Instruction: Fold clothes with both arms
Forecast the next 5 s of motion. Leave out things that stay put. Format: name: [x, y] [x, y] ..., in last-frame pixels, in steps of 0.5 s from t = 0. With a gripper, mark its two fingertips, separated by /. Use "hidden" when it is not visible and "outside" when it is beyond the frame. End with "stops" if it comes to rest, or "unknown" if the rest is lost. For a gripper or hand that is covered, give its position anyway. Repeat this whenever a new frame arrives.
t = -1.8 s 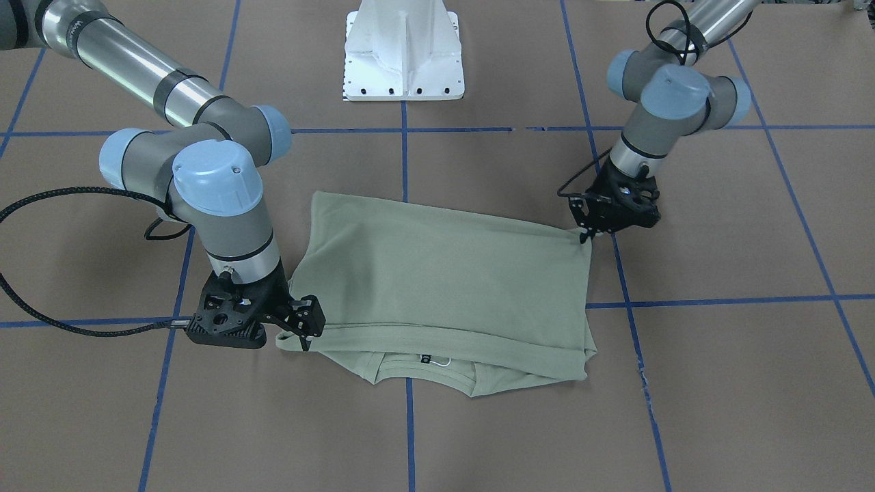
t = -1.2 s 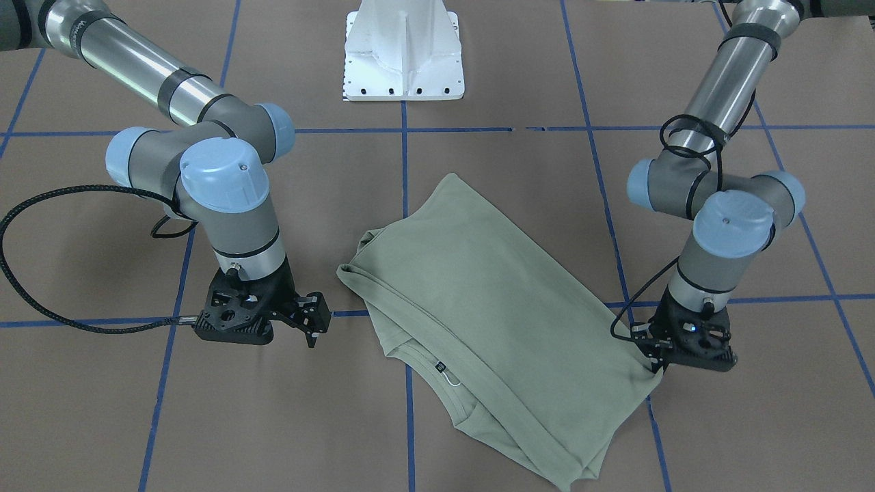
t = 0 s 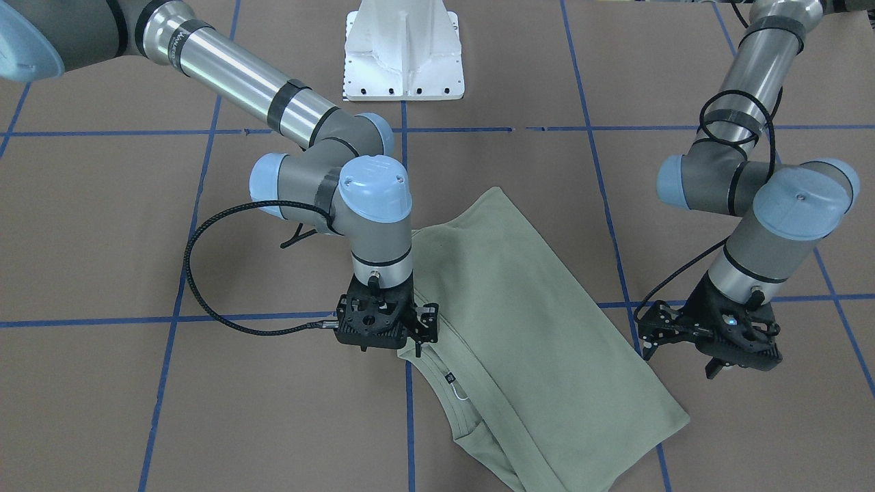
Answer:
sage green T-shirt: [530, 351] [530, 351] [530, 351] [529, 351] [525, 348] [521, 345] [509, 339] [470, 321] [431, 302] [421, 298] [421, 298]
robot's left gripper: [704, 374]/[646, 357] [700, 370]/[643, 353] [699, 369]/[642, 352] [699, 369]/[642, 352] [699, 369]/[642, 352] [698, 368]/[641, 352] [693, 366]/[637, 350] [690, 365]/[634, 349] [688, 364]/[632, 348] [661, 347]/[607, 332] [566, 237]/[522, 227]
robot's right gripper: [417, 353]/[366, 347] [418, 348]/[376, 345] [417, 351]/[381, 349] [416, 351]/[387, 349] [413, 349]/[393, 348] [409, 344]/[408, 344] [377, 294]/[376, 294] [336, 235]/[335, 235] [326, 222]/[319, 221] [346, 217]/[304, 217] [348, 192]/[299, 194]

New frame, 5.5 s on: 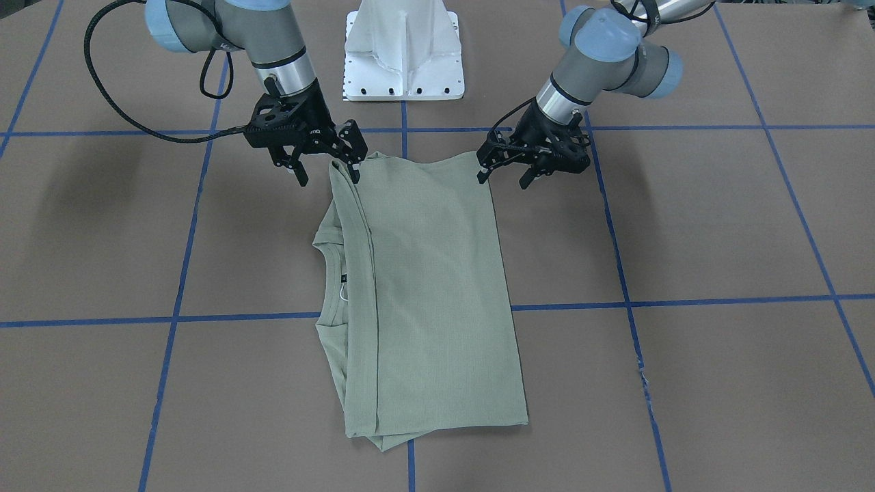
robot's left gripper: [519, 187]/[480, 182] [499, 172]/[466, 171] [493, 165]/[460, 164] [487, 162]/[456, 162] [485, 165]/[458, 164] [485, 166]/[458, 165] [475, 165]/[460, 164] [464, 160]/[463, 160] stops
robot's right gripper: [356, 182]/[308, 185] [358, 181]/[310, 184] [359, 180]/[311, 183] [359, 180]/[311, 183] [359, 180]/[311, 184] [358, 180]/[311, 183] [359, 180]/[312, 183] [359, 181]/[316, 173] [373, 185]/[335, 169] [381, 179]/[344, 164] [380, 181]/[343, 166]

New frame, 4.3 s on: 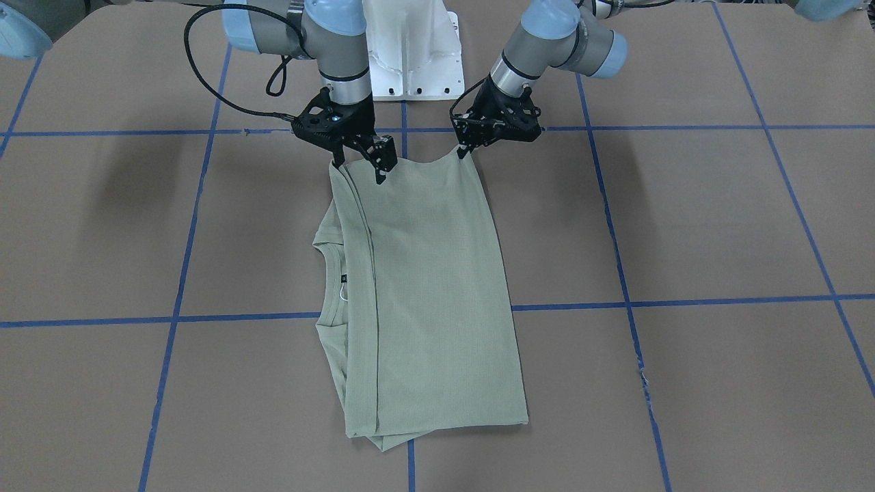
robot's right gripper: [379, 182]/[342, 166] [381, 180]/[344, 164] [380, 182]/[343, 166] [384, 174]/[342, 166] [374, 163]/[329, 168] [361, 164]/[325, 174] [353, 167]/[329, 176] [342, 173]/[341, 173] [331, 175]/[331, 175] [298, 166]/[298, 166] [327, 154]/[306, 154]

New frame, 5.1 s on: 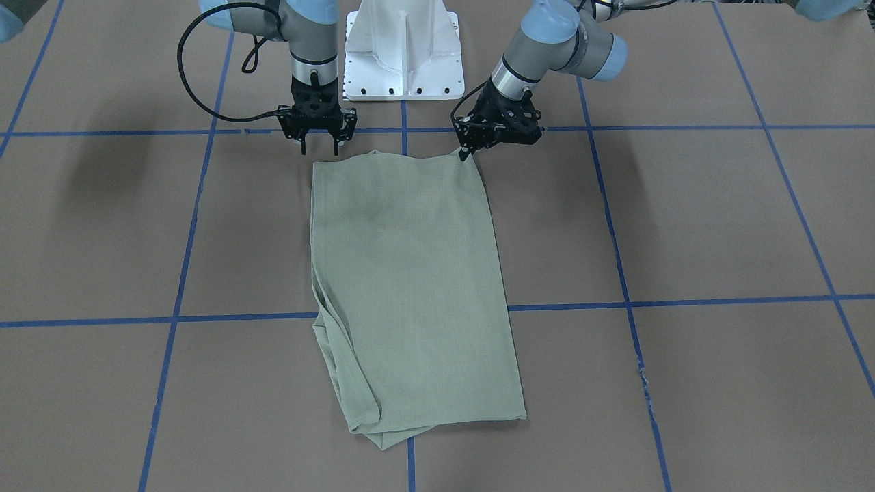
sage green T-shirt: [414, 294] [414, 294] [414, 294] [414, 294] [414, 294] [414, 293] [414, 293] [414, 286] [414, 271] [413, 256] [413, 249]
robot's left gripper: [463, 160]/[462, 159] [462, 159]/[461, 159] [461, 158]/[460, 158] [461, 157]/[460, 157] [462, 158]/[460, 158] [462, 159]/[461, 159] [461, 158]/[460, 158] [455, 134]/[453, 134] [454, 65]/[453, 64] [463, 128]/[462, 128] [479, 197]/[477, 197]
robot's right gripper: [334, 154]/[307, 154] [361, 161]/[317, 154] [363, 176]/[329, 159] [366, 177]/[335, 161] [367, 176]/[343, 164] [365, 172]/[354, 167] [361, 170]/[360, 169] [357, 139]/[355, 139] [353, 76]/[352, 75] [369, 143]/[367, 142] [379, 225]/[377, 224]

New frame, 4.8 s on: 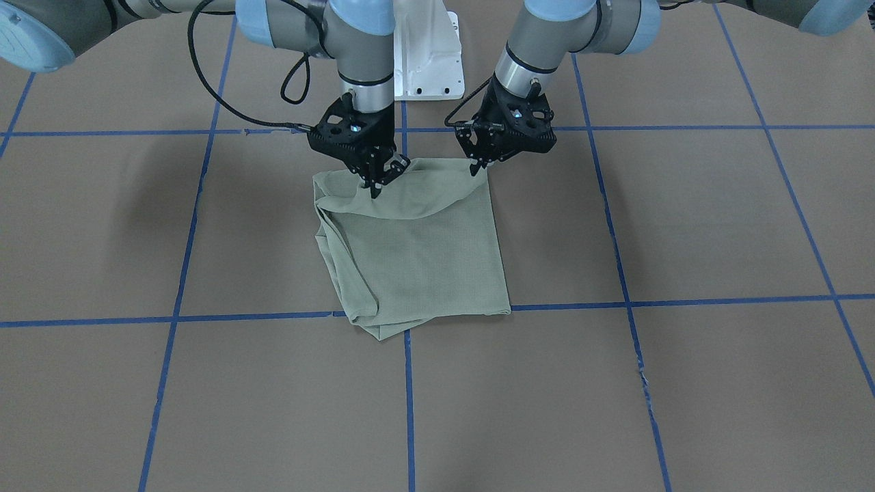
sage green T-shirt: [413, 246] [412, 255] [412, 263] [412, 272] stops
robot's left gripper: [475, 175]/[473, 175] [483, 227]/[481, 227] [487, 257]/[485, 257] [493, 278]/[491, 278] [508, 287]/[475, 285] [559, 298]/[510, 286] [566, 299]/[516, 286] stops
robot's right gripper: [375, 198]/[373, 198] [383, 264]/[381, 263] [376, 291]/[374, 290] [369, 298]/[367, 297] [385, 306]/[358, 297] [416, 282]/[366, 276] [409, 279]/[359, 280] [328, 328]/[274, 333] [292, 348]/[235, 358] [386, 309]/[334, 308] [395, 292]/[360, 285]

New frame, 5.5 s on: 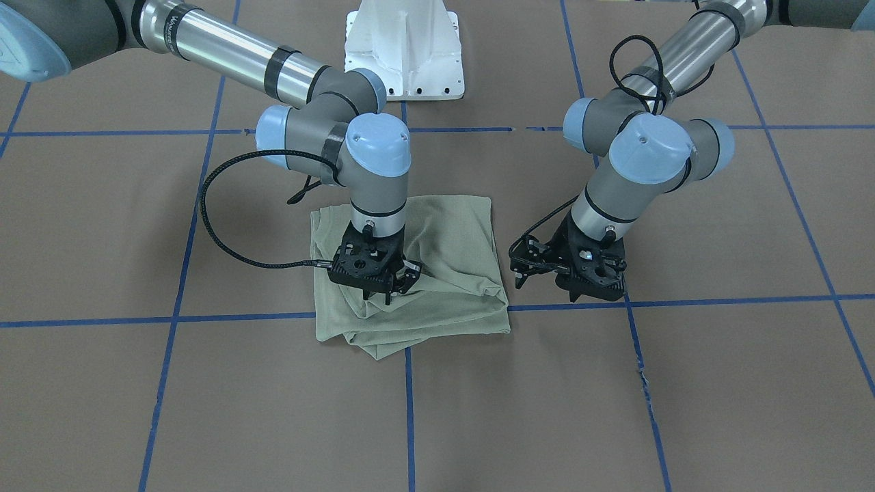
robot's left gripper: [568, 298]/[519, 285] [567, 297]/[518, 285] [567, 297]/[518, 285] [567, 297]/[518, 285] [567, 297]/[518, 285] [565, 295]/[516, 283] [601, 281]/[550, 266] [761, 273]/[698, 252] outside/[873, 202] outside outside
robot's right gripper: [389, 301]/[366, 296] [380, 307]/[359, 302] [381, 305]/[366, 302] [367, 311]/[366, 311] [341, 331]/[341, 331] [354, 339]/[330, 334] [315, 347]/[254, 343] [84, 350]/[4, 368] outside outside outside

